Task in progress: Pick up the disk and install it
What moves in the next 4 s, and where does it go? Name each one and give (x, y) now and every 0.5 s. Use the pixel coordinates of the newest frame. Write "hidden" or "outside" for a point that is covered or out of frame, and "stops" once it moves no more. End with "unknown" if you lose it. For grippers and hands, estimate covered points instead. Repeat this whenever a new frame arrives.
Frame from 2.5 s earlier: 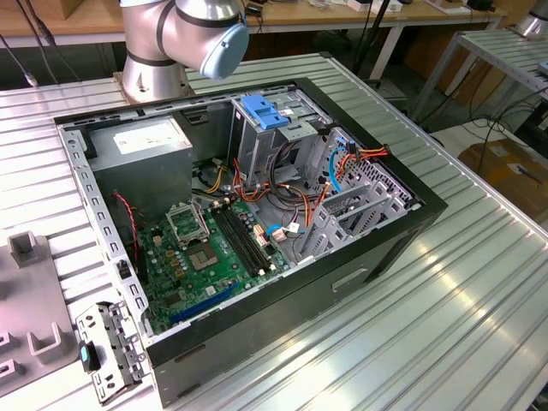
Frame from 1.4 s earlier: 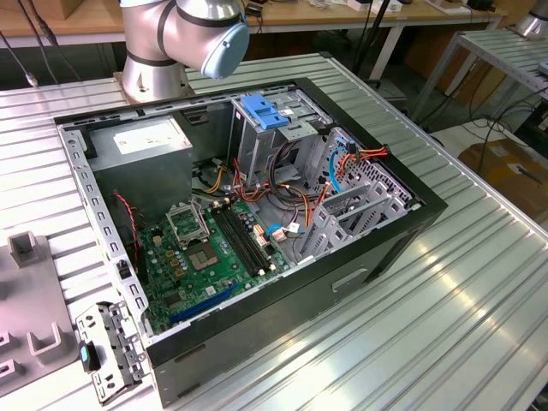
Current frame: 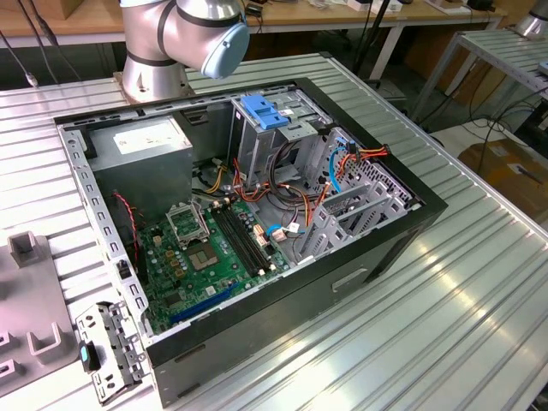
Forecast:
hard disk in blue caddy: hidden hidden (3, 137) (8, 123) (12, 110) (14, 102) (18, 95) (25, 90) (36, 89)

